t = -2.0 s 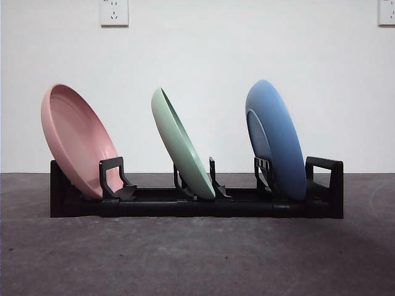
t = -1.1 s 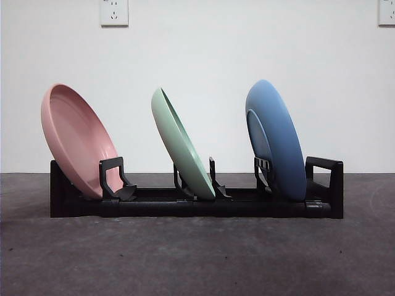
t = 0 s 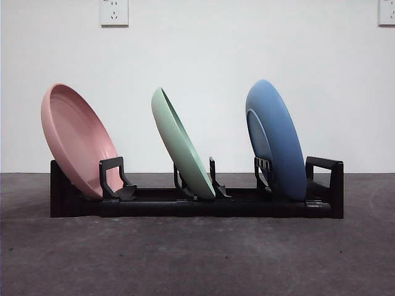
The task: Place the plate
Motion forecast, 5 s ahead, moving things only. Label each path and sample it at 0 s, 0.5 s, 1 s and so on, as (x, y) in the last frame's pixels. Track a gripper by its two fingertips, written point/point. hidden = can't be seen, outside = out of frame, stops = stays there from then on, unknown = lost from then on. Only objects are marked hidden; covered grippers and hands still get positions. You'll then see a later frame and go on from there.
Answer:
blue plate: (276, 140) (276, 140) (276, 140) (276, 140) (284, 104) (307, 14) (319, 31) (247, 154) (195, 231) (194, 244) (194, 245)
right gripper: outside (293, 42)/(324, 68) (248, 70)/(273, 91) (254, 82)/(266, 86) (256, 85)/(262, 86) outside outside (194, 121)/(207, 112) (116, 211)/(143, 202) (25, 152)/(106, 156) outside

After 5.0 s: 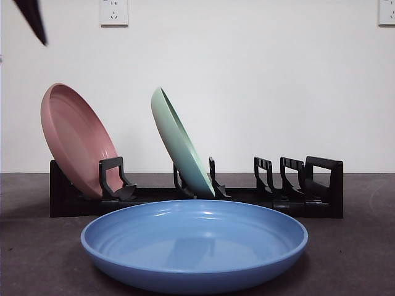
pink plate: (81, 141) (81, 141) (84, 118) (76, 57) (38, 26) (44, 80) (92, 163) (164, 215) (183, 230) (190, 232) (191, 232)
left gripper: (1, 60)/(46, 45) (33, 97)/(74, 99) (45, 73)/(57, 79) (41, 39)/(51, 46) outside outside outside (67, 191)/(80, 193) (67, 188)/(87, 188) (16, 81)/(59, 65) outside

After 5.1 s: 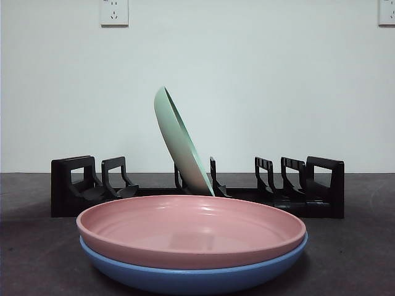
green plate: (184, 143) (184, 143) (184, 143) (184, 143) (179, 109) (215, 25) (253, 54) (219, 143) (192, 202) (191, 221) (191, 221)
right gripper: outside outside (144, 62)/(177, 86) (153, 96)/(169, 98) (151, 57)/(160, 54) outside outside (152, 112)/(166, 101) (124, 203)/(142, 188) (114, 213)/(149, 194) (151, 43)/(201, 54)

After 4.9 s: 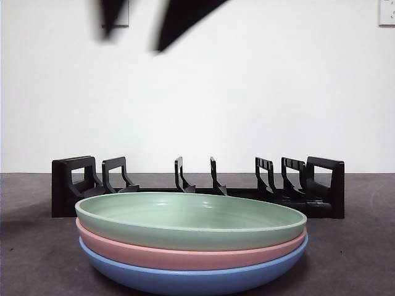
right gripper: (106, 37)/(159, 52) (325, 63)/(364, 61) (381, 25)/(394, 30) outside outside outside outside outside outside outside outside

